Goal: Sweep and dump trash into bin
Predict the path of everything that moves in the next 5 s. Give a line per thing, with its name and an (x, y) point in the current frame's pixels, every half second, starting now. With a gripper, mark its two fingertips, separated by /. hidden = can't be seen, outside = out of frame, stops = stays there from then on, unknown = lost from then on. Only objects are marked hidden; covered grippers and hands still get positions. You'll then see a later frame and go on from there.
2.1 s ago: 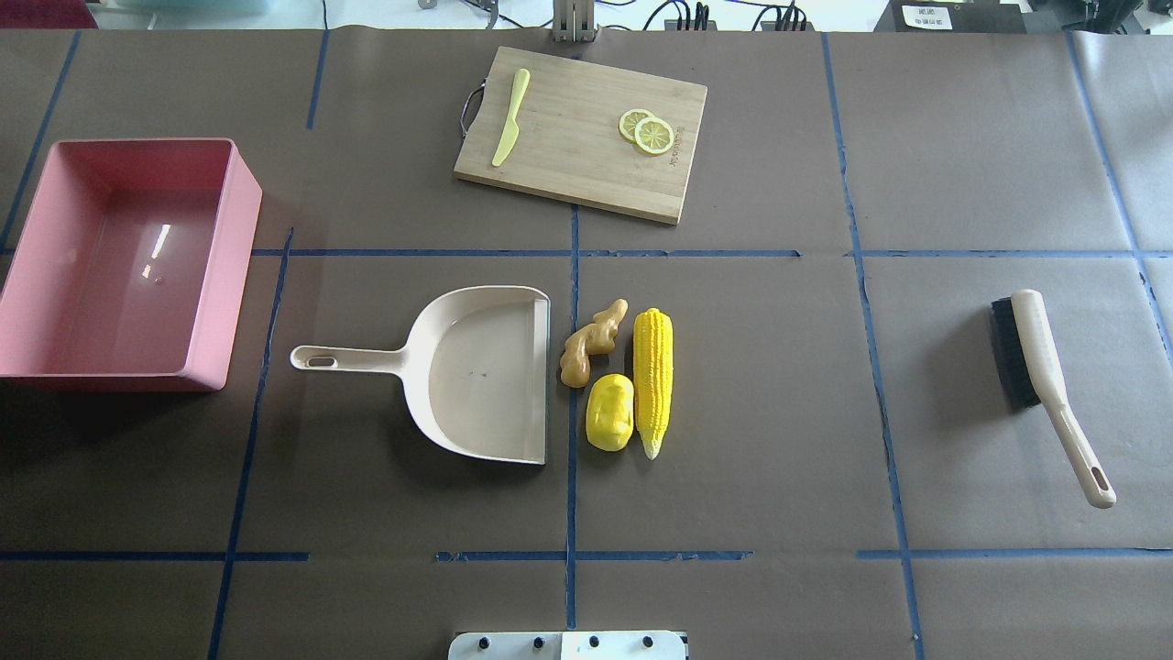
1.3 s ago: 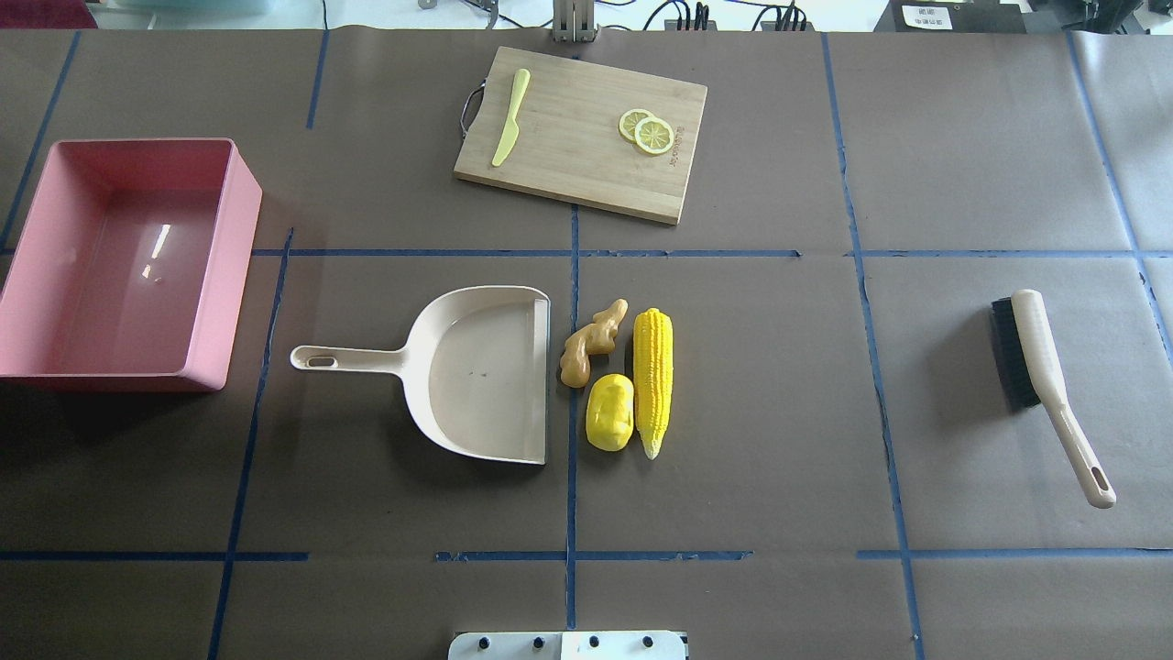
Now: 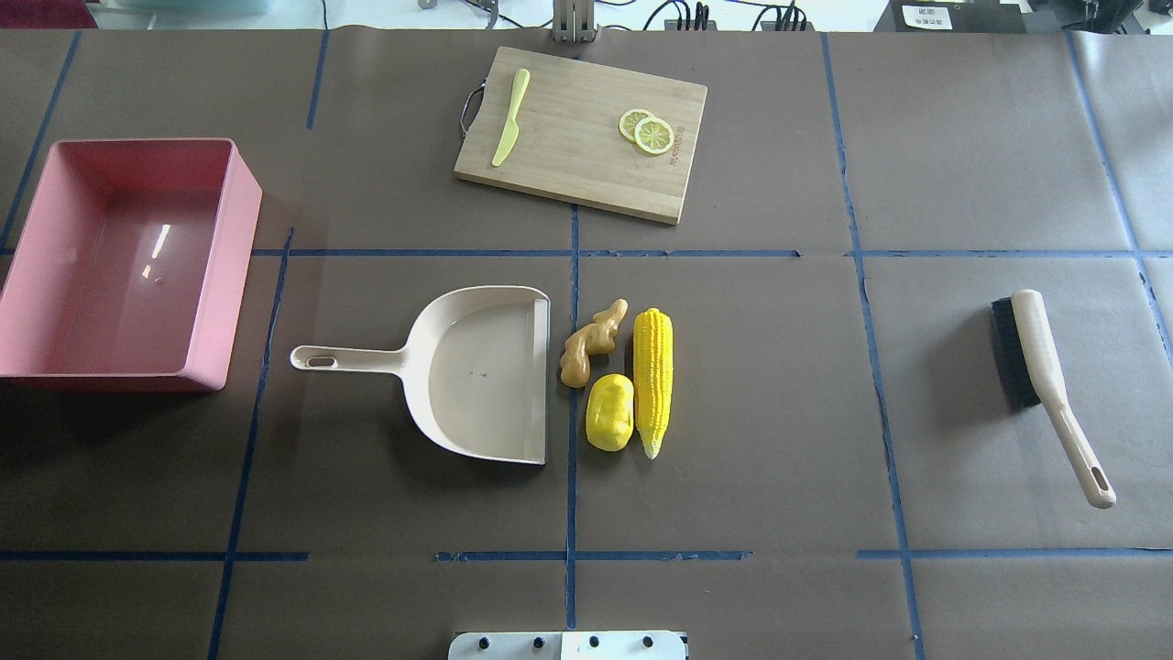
robot's left gripper: outside outside outside outside (14, 179)/(55, 232) (82, 207)/(118, 260) (91, 207)/(127, 260) stops
robot's right gripper: outside outside outside outside outside (1150, 309)/outside (1057, 374)/(1127, 374) (1035, 409)/(1103, 407) (1028, 432)/(1096, 429) (1027, 443)/(1084, 443) (1030, 443)/(1066, 445)

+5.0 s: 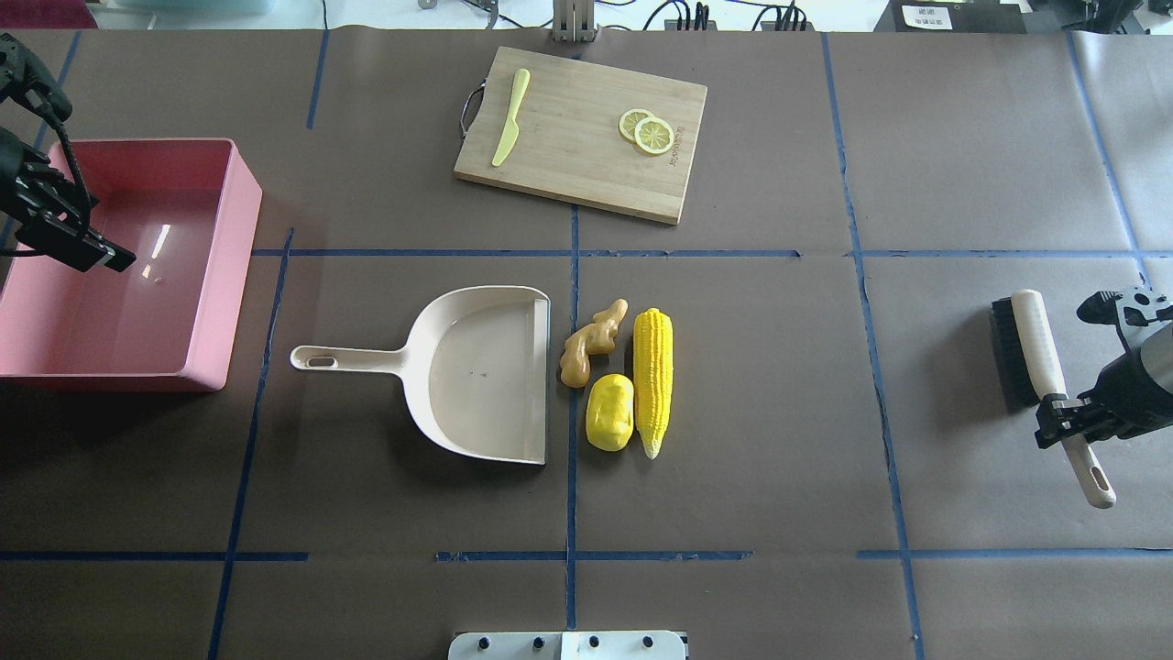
beige hand brush with black bristles: (1045, 379) (1050, 376) (1039, 363) (1025, 349) (1015, 342) (1005, 334) (995, 326) (987, 323) (956, 318) (935, 317) (925, 321)
robot's left gripper: (94, 210)/(128, 263) (95, 210)/(129, 263) (178, 228)/(204, 289) (249, 260)/(251, 332) (333, 315)/(321, 386) (358, 314)/(347, 384) (360, 316)/(350, 383) (366, 336)/(355, 402) (368, 344)/(358, 410) (366, 352)/(355, 417) (368, 360)/(359, 420)
robot's right gripper: (1031, 443)/(1065, 445) (1044, 443)/(1063, 444) (1041, 429)/(1061, 429) (1023, 419)/(1042, 419) (1000, 403)/(1019, 403) (993, 399)/(1012, 400) (989, 395)/(1009, 396) (981, 393)/(1000, 393) (946, 387)/(966, 387) (922, 387)/(942, 387) (915, 390)/(935, 390)

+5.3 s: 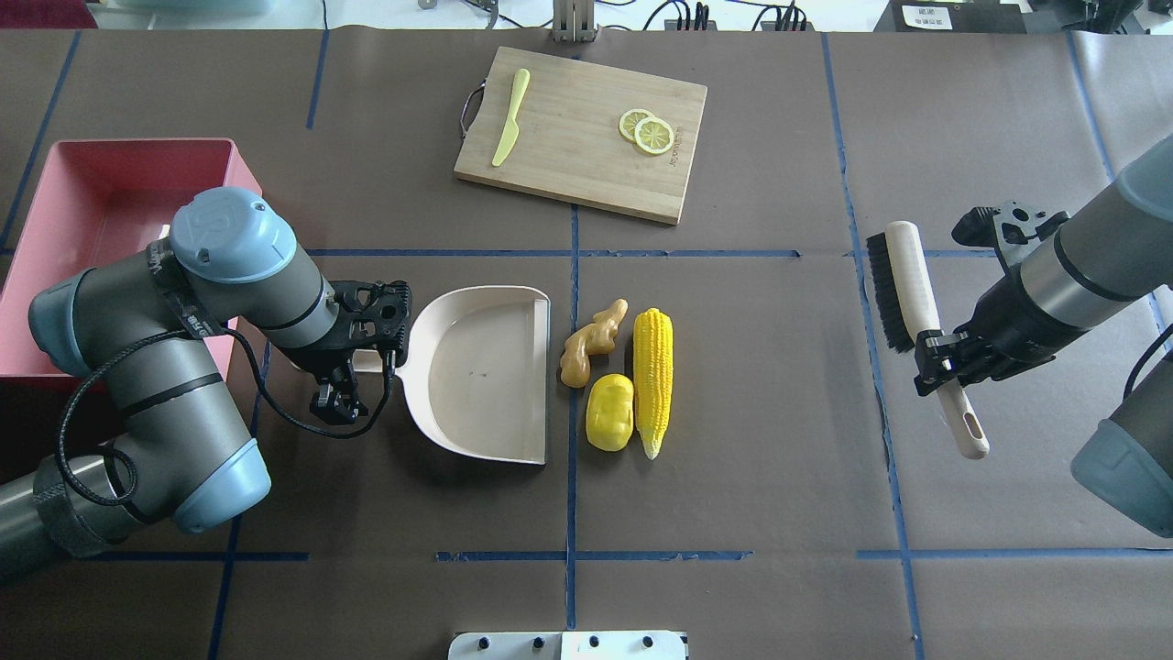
beige hand brush with black bristles: (918, 323) (915, 324) (911, 326) (899, 336) (867, 354) (812, 379) (780, 388) (749, 397) (723, 403) (717, 408) (698, 418)
robot's left gripper: (368, 358)/(360, 414) (355, 344)/(350, 390) (341, 352)/(339, 375) (339, 352)/(337, 376) (351, 345)/(349, 369) (358, 359)/(356, 384) (361, 368)/(358, 392) (363, 374)/(360, 398) (359, 374)/(356, 398) (350, 364)/(348, 388) (354, 360)/(351, 385)
robot's right gripper: (915, 391)/(935, 391) (914, 392)/(934, 392) (908, 395)/(928, 395) (896, 400)/(916, 400) (843, 428)/(865, 427) (805, 446)/(826, 444) (774, 453)/(795, 451) (747, 462)/(768, 460) (722, 467)/(742, 464) (718, 470)/(738, 467) (710, 486)/(730, 483)

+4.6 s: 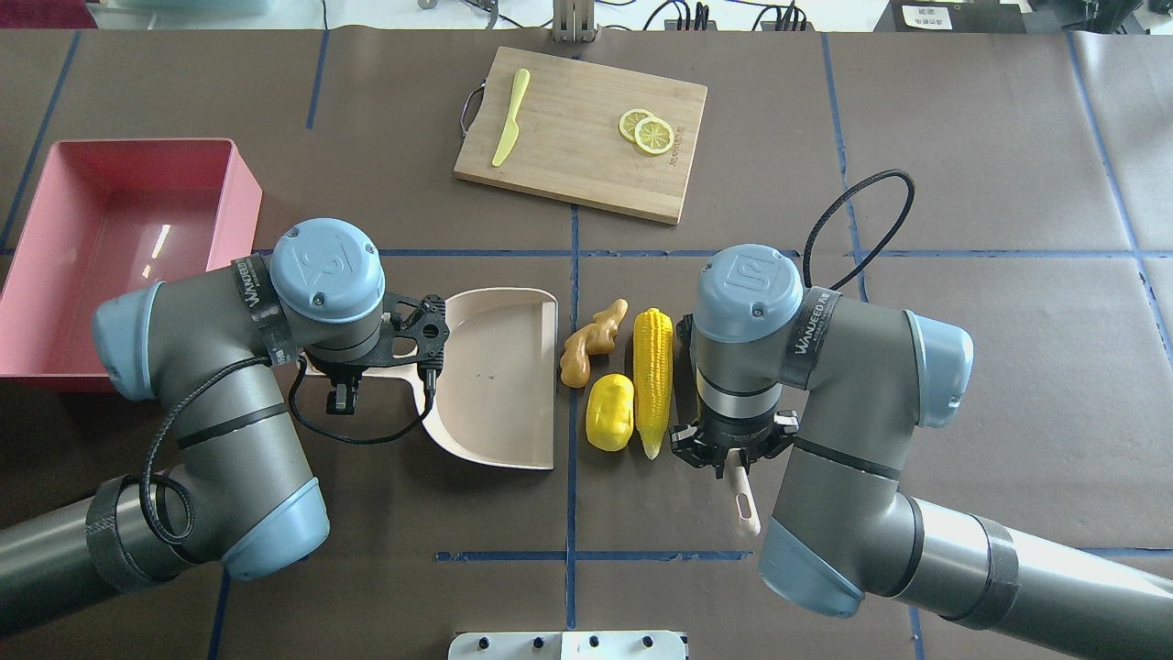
beige dustpan: (471, 376) (475, 373) (480, 375) (486, 380) (487, 381) stops
beige hand brush with black bristles: (717, 409) (693, 421) (666, 427) (636, 430) (607, 431) (583, 431) (566, 432) (554, 434) (555, 430) (575, 405) (600, 386)
yellow corn cob: (653, 379) (646, 379) (625, 382) (595, 386) (569, 390) (546, 393) (531, 395) (519, 396) (521, 396) (531, 398) (539, 398)
yellow potato: (610, 412) (610, 412) (594, 418) (567, 426) (542, 432) (512, 434) (495, 432) (486, 429) (486, 429) (490, 432) (498, 431)
brown ginger root: (592, 343) (592, 343) (569, 346) (530, 352) (510, 353) (493, 355) (483, 356) stops
robot's left gripper: (351, 363)/(349, 387) (354, 360)/(352, 384) (360, 367)/(358, 392) (363, 371)/(360, 395) (364, 370)/(362, 395) (364, 371)/(362, 396) (365, 371)/(362, 396) (364, 371)/(362, 396) (363, 372)/(361, 396) (366, 372)/(364, 397) (378, 371)/(375, 395)
robot's right gripper: (717, 472)/(737, 470) (703, 489)/(724, 485) (672, 493)/(691, 490) (643, 498)/(664, 494) (609, 496)/(630, 493) (583, 499)/(604, 496) (565, 499)/(586, 496) (550, 503)/(571, 500) (551, 490)/(572, 488) (567, 473)/(589, 472) (590, 459)/(612, 458)

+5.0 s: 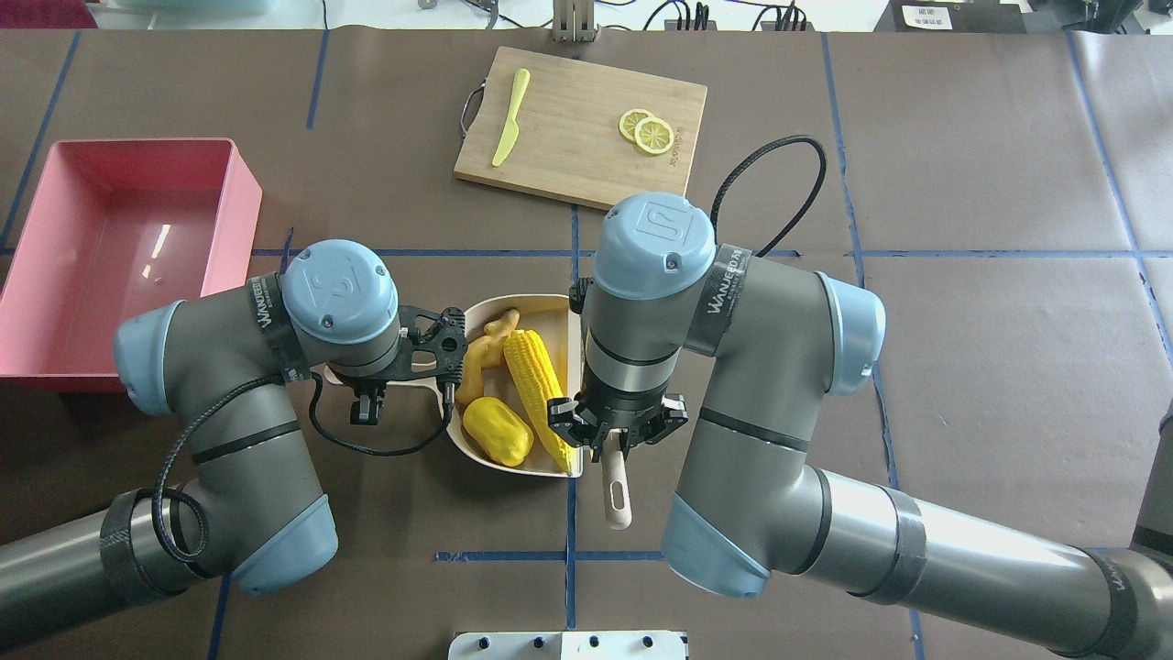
beige dustpan: (495, 383) (500, 398) (508, 407) (511, 388) (500, 338) (444, 283) (356, 234) (211, 196) (111, 190) (51, 191) (2, 191)
beige hand brush with black bristles: (601, 385) (638, 362) (684, 331) (736, 306) (802, 263) (872, 228) (941, 210) (1049, 199) (1127, 237) (1136, 269) (1112, 280)
yellow corn cob: (539, 398) (543, 412) (554, 421) (557, 403) (549, 353) (497, 297) (412, 245) (268, 209) (171, 202) (115, 200) (36, 198)
yellow potato: (499, 431) (500, 447) (510, 456) (514, 441) (503, 395) (447, 344) (357, 297) (211, 262) (115, 253) (61, 252) (3, 248)
brown ginger root: (484, 358) (484, 372) (493, 379) (496, 365) (480, 318) (422, 266) (333, 217) (191, 180) (98, 174) (43, 177) (2, 178)
robot's left gripper: (378, 371)/(375, 395) (380, 390)/(378, 415) (392, 399)/(388, 423) (396, 389)/(393, 414) (379, 344)/(378, 369) (323, 306)/(322, 334) (205, 255)/(203, 284) (51, 219)/(47, 248) outside outside outside
robot's right gripper: (592, 458)/(614, 457) (626, 431)/(648, 431) (669, 400)/(691, 401) (717, 381)/(739, 382) (789, 333)/(813, 333) (862, 312)/(885, 310) (946, 291)/(969, 287) (1065, 277)/(1087, 271) (1170, 323)/outside (1161, 348)/outside (1133, 354)/(1153, 350)

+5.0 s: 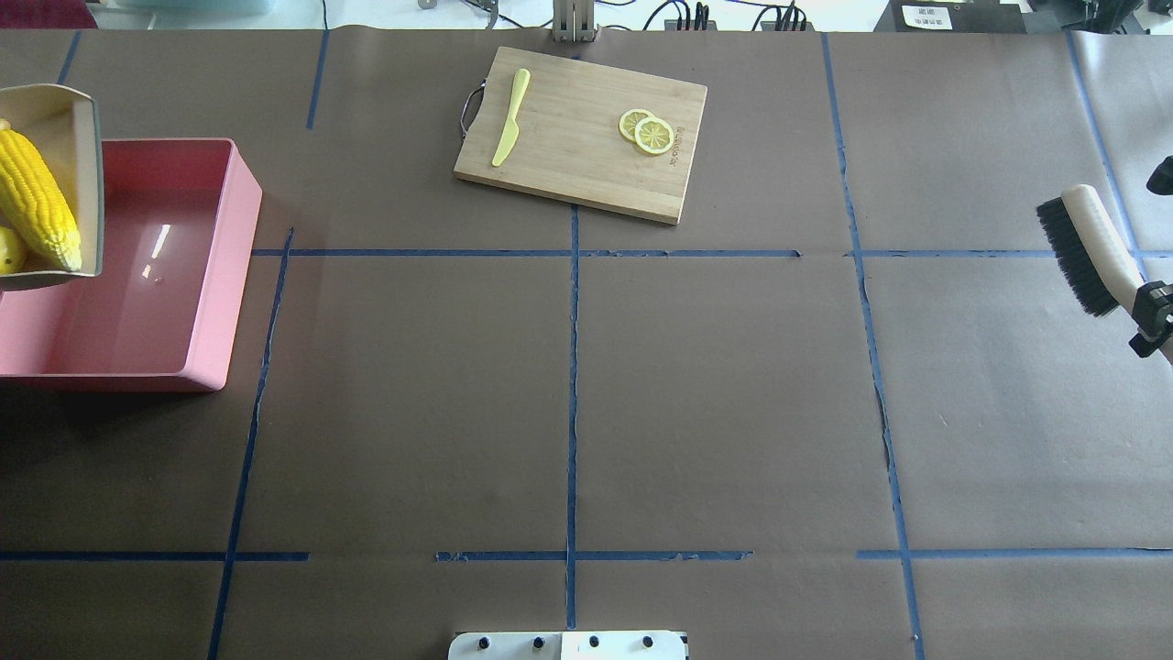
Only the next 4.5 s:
beige dustpan: (0, 191) (0, 197) (0, 198) (0, 196) (0, 194) (12, 188) (60, 169) (108, 160) (157, 158) (226, 195)
beige hand brush with black bristles: (1111, 280) (1098, 292) (1092, 295) (1092, 295) (1092, 296) (1090, 300) (1088, 307) (1082, 330) (1073, 365) (1069, 382)
yellow corn cob: (31, 198) (3, 219) (1, 216) (59, 223) (172, 262) (205, 259) stops
yellow potato: (0, 247) (0, 257) (0, 257) (18, 264) (82, 277) (103, 276) stops
brown ginger root: (0, 178) (0, 189) (0, 191) (19, 206) (112, 239) (184, 223) (181, 227) stops
robot's left gripper: outside outside outside outside outside outside outside outside outside (76, 225)/(75, 252)
robot's right gripper: (1132, 354)/(1152, 351) (1115, 363)/(1135, 361) (1111, 366)/(1131, 363) (1111, 366)/(1131, 364) (1111, 367)/(1131, 364) (1107, 370)/(1127, 368) (1097, 374)/(1118, 373) (1096, 398)/(1117, 399) (1066, 434)/(1087, 435) (1063, 450)/(1084, 451)

